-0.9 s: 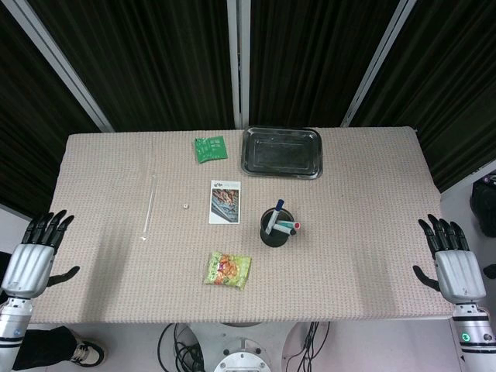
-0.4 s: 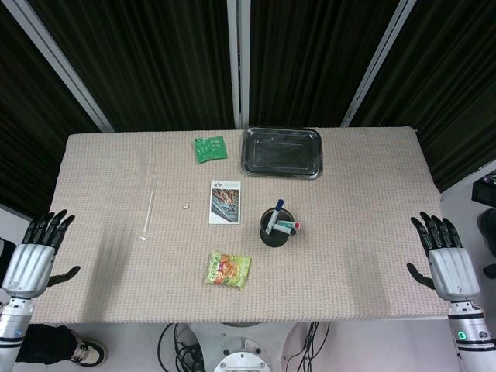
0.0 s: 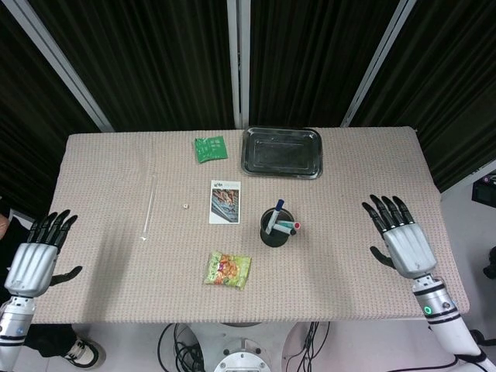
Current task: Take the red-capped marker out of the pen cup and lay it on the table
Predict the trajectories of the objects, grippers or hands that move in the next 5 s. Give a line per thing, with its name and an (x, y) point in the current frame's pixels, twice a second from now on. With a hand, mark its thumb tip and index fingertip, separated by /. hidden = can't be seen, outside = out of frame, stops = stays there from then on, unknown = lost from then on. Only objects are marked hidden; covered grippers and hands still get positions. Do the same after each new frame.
red-capped green marker: (284, 224) (284, 224) (284, 224) (284, 224) (284, 224) (284, 224) (284, 223) (298, 217) (335, 205) (341, 214) (323, 233)
left robot hand: (81, 267)/(77, 215) (78, 268)/(72, 216) (75, 268)/(69, 216) (74, 268)/(68, 217) (73, 268)/(67, 216) (73, 268)/(67, 216) (72, 268)/(66, 216) (74, 269)/(68, 218) (77, 270)/(73, 219) stops
right robot hand: (371, 247)/(363, 203) (320, 241)/(304, 208) (306, 237)/(292, 211) (299, 233)/(289, 213) (296, 231)/(288, 212) (296, 230)/(289, 212) (295, 229)/(289, 212) (310, 225)/(306, 211) (348, 216)/(346, 203) (354, 223)/(351, 207) (355, 239)/(348, 205)

